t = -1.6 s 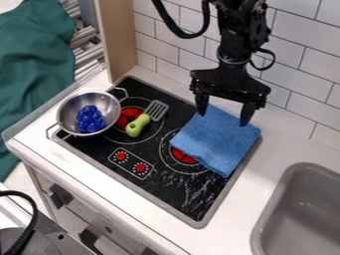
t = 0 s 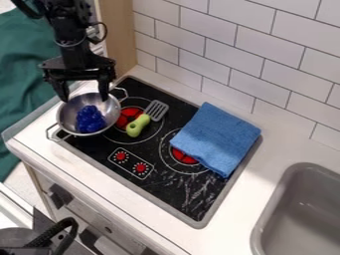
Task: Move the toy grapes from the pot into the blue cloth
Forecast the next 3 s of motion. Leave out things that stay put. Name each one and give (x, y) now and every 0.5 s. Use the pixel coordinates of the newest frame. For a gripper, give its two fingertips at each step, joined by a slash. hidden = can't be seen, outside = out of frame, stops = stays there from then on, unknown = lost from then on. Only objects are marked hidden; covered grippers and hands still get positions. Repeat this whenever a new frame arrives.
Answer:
blue toy grapes: (90, 119) (91, 114) (92, 109) (88, 105) (129, 96) (180, 94) (209, 119)
silver metal pot: (88, 114) (89, 110) (91, 106) (90, 112) stops
black robot gripper: (65, 102)/(105, 101) (71, 108)/(108, 107) (76, 113)/(109, 110) (73, 110)/(105, 109) (113, 98)/(145, 103) (164, 93)/(195, 103) (193, 119)/(224, 129)

